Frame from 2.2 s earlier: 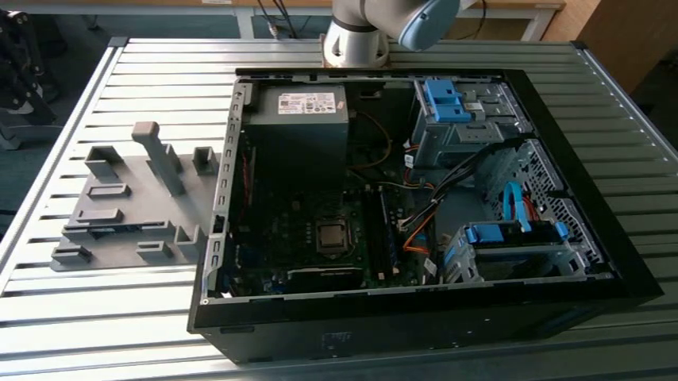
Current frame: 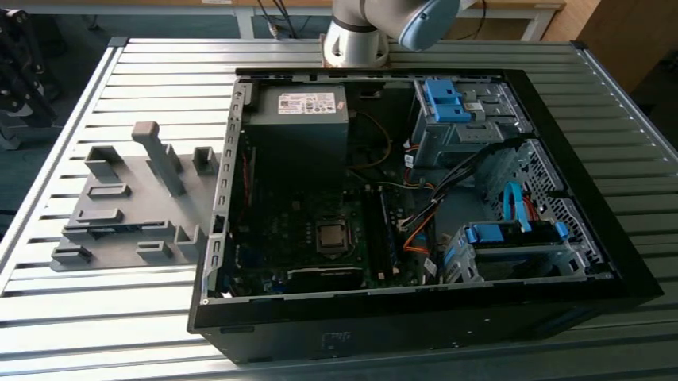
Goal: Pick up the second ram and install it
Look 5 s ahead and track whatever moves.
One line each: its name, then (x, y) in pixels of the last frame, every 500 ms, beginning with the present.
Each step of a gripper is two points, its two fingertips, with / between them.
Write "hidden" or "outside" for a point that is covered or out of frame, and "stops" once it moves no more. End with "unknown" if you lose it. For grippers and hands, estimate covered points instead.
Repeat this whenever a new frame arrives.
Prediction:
gripper: (49, 121)/(47, 126) (51, 119)/(46, 129) (55, 124)/(50, 133) (57, 126)/(51, 136) (57, 126)/(52, 136) (58, 128)/(53, 138) (60, 130)/(55, 140) stops

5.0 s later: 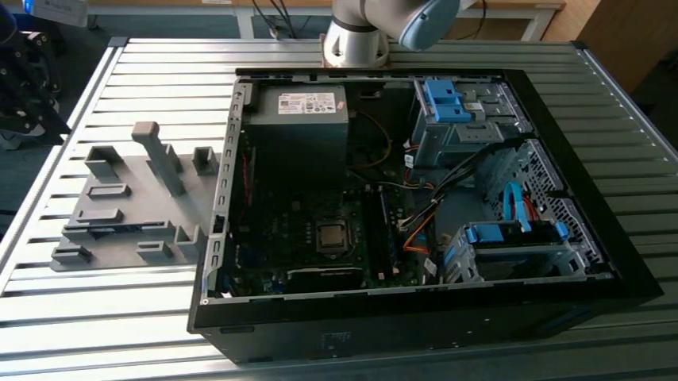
gripper: (63, 134)/(57, 144) (64, 135)/(58, 144) (65, 137)/(59, 147) (66, 137)/(60, 147) (66, 138)/(61, 148) (68, 140)/(62, 150) (68, 141)/(62, 150) (69, 142)/(63, 152) stops

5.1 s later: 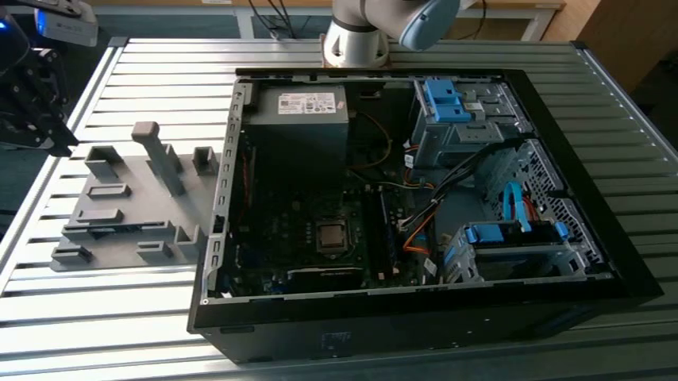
gripper: (71, 145)/(65, 155) (72, 147)/(66, 156) (72, 149)/(67, 159) (73, 154)/(68, 163) (74, 157)/(69, 166) (76, 160)/(71, 169) (78, 162)/(72, 172) (80, 161)/(72, 176) stops

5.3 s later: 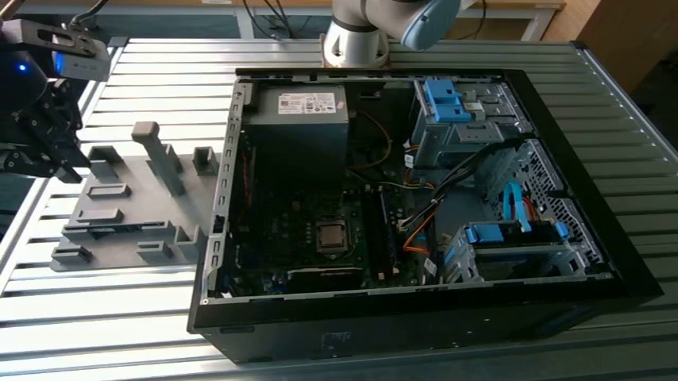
gripper: (83, 167)/(75, 181) (84, 167)/(76, 182) (84, 168)/(77, 183) (85, 169)/(77, 183) (85, 169)/(78, 184) (86, 171)/(78, 185) (87, 175)/(80, 189) stops

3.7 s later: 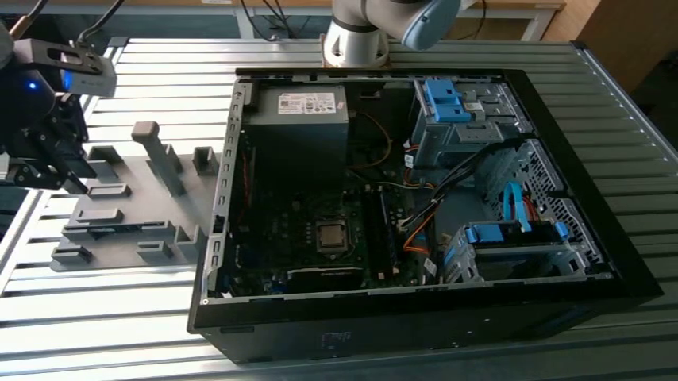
gripper: (88, 177)/(81, 191) (89, 178)/(82, 192) (89, 178)/(82, 193) (90, 179)/(82, 193) (90, 179)/(83, 194) (91, 180)/(84, 194) (92, 182)/(85, 197) (93, 186)/(86, 200) (94, 189)/(87, 203) stops

